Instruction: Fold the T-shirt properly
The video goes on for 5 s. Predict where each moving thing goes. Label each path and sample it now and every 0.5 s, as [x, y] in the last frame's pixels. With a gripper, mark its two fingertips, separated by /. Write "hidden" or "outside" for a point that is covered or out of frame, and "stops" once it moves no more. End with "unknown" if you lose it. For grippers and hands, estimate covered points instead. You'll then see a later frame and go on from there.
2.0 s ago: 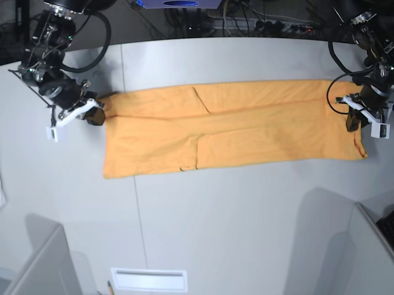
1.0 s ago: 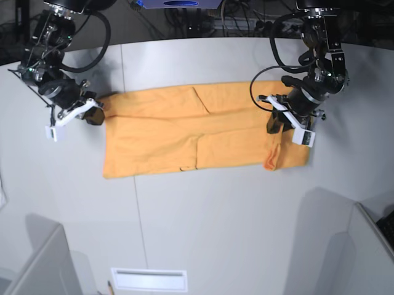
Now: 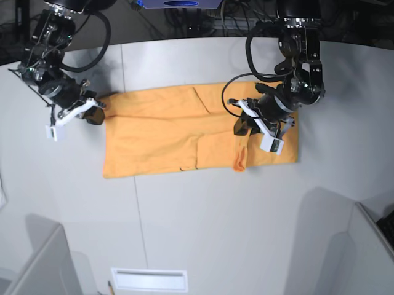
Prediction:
robot's left gripper: [237, 134]/[234, 133] [237, 138]/[235, 137] [232, 136]/[230, 136] [232, 136]/[230, 136] [232, 141]/[211, 136] [201, 155]/[181, 148] [254, 144]/[254, 144] [208, 119]/[208, 119] [248, 132]/[247, 132] [350, 99]/[350, 99] [337, 97]/[337, 97]
robot's right gripper: [98, 127]/[98, 127] [98, 126]/[98, 126] [98, 126]/[98, 126] [98, 126]/[98, 126] [98, 126]/[98, 126] [98, 127]/[98, 127] [99, 128]/[99, 128] [98, 129]/[98, 129] [82, 145]/[82, 145] [97, 151]/[87, 143] [135, 140]/[124, 135]

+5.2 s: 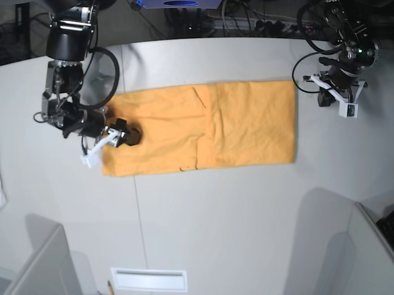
orange T-shirt: [199, 127] [185, 132] [203, 131] [220, 131] [231, 129] [241, 128] stops
robot's left gripper: [318, 105]/[318, 105] [285, 119]/[285, 119] [290, 123]/[290, 123] [304, 118]/[304, 118] [292, 112]/[292, 112] [287, 110]/[287, 110] [306, 106]/[306, 106] [353, 99]/[352, 99] [353, 101]/[353, 101] [367, 96]/[366, 96] [375, 91]/[374, 91]
robot's right gripper: [135, 142]/[125, 136] [114, 148]/[113, 147] [150, 171]/[148, 171] [204, 160]/[201, 160] [231, 152]/[229, 152] [247, 149]/[245, 149] [263, 129]/[247, 132] [280, 123]/[263, 127] [299, 124]/[290, 130] [234, 138]/[234, 138] [230, 133]/[230, 133]

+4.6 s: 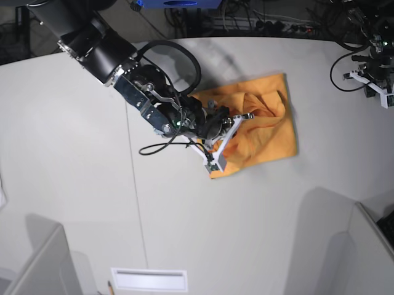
orange T-shirt: [243, 126] [243, 126] [243, 126] [243, 127] [243, 127] [243, 127] [243, 127] [243, 127] [246, 126] [253, 121] [255, 120]
robot's left gripper: [368, 96]/[368, 96] [374, 91]/[374, 91] [374, 91]/[374, 92] [369, 95]/[368, 96] [370, 93]/[370, 93] [382, 71]/[382, 71] [373, 78]/[373, 78] [373, 76]/[373, 76] [373, 76]/[373, 76] [320, 102]/[320, 102] [288, 99]/[288, 99]
robot's right gripper: [233, 137]/[233, 137] [240, 131]/[240, 131] [265, 152]/[264, 152] [287, 175]/[287, 175] [274, 112]/[273, 112] [277, 102]/[260, 111] [275, 88]/[259, 99] [271, 92]/[256, 102] [279, 100]/[279, 100] [295, 102]/[294, 103] [298, 105]/[298, 106]

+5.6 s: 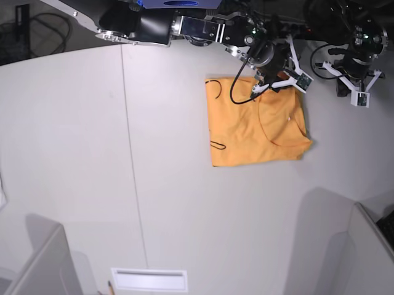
orange T-shirt: [257, 119] [257, 119] [257, 119] [252, 122] [231, 128] [193, 128] [177, 123] [176, 127] [175, 127] [176, 125] [177, 124]
robot's left gripper: [336, 95]/[336, 95] [330, 109]/[330, 109] [323, 118]/[295, 119] [296, 120]/[274, 120] [261, 147]/[256, 142] [192, 158]/[191, 151] [169, 145]/[169, 138] [172, 149]/[170, 142] [173, 149]/[171, 143] [175, 154]/[172, 144] [185, 225]/[168, 196]
robot's right gripper: [299, 81]/[292, 89] [262, 136]/[262, 136] [243, 132]/[242, 132] [212, 144]/[212, 144] [110, 157]/[110, 156] [56, 131]/[56, 131] [53, 117]/[52, 117] [53, 117]/[53, 117] [58, 122]/[58, 122] stops

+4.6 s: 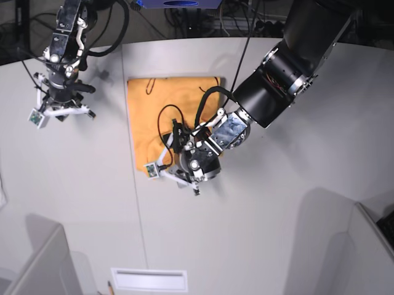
orange T-shirt: [177, 125] [177, 124] [177, 124] [177, 124] [177, 124] [177, 124] [177, 124] [177, 124] [177, 127] [178, 134] [178, 135]
robot's left gripper: [178, 162]/[172, 143] [188, 233]/[168, 204] [263, 128]/[263, 128] [281, 61]/[281, 61] [308, 169]/[308, 169] [261, 185]/[245, 169] [233, 179]/[217, 165] [224, 157]/[214, 146] [208, 170]/[207, 169] [202, 184]/[201, 184] [236, 188]/[217, 175]
robot's right gripper: [59, 122]/[59, 122] [59, 121]/[59, 121] [62, 113]/[62, 113] [57, 75]/[57, 75] [61, 79]/[61, 79] stops

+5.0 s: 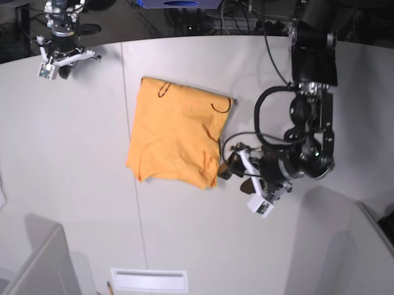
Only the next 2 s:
robot's left gripper: [236, 188]/[217, 175] [290, 102]/[290, 102] [287, 1]/[287, 1] outside [241, 5]/[241, 5]
robot's right gripper: [62, 80]/[62, 80] [61, 79]/[61, 79] [86, 25]/[86, 25] [102, 17]/[102, 17] [128, 10]/[128, 10]

